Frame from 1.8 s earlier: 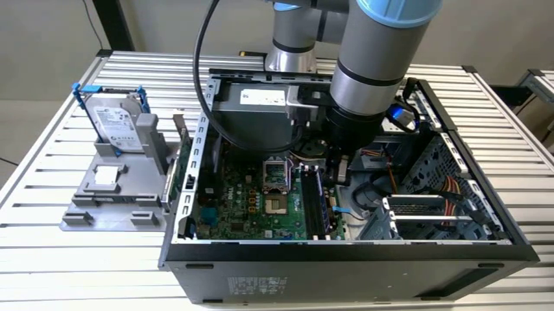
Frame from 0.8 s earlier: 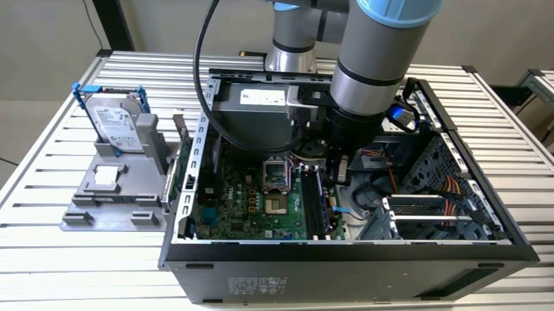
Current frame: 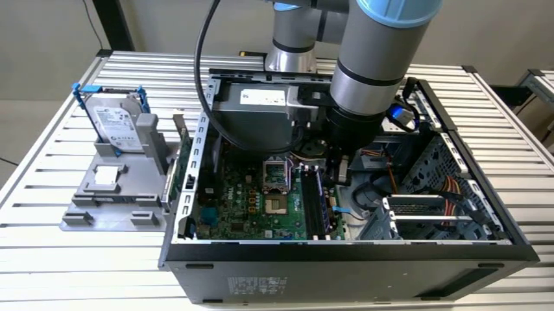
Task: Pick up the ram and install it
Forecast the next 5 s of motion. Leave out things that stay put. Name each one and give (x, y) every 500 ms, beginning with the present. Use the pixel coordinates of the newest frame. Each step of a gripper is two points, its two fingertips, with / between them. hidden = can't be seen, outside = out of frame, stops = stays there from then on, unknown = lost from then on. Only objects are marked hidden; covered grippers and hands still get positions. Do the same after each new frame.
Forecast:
gripper: (328, 184)/(328, 184) (328, 184)/(328, 184) (328, 185)/(328, 185) (328, 185)/(328, 185) (327, 186)/(327, 186) (326, 187)/(326, 187) (326, 187)/(326, 187) (326, 188)/(326, 188) (325, 191)/(325, 191) (324, 194)/(324, 194) (323, 196)/(323, 196)

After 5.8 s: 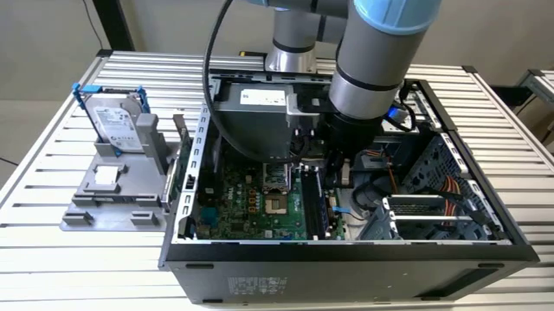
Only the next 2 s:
gripper: (327, 186)/(327, 186) (329, 179)/(329, 179) (330, 176)/(330, 176) stops

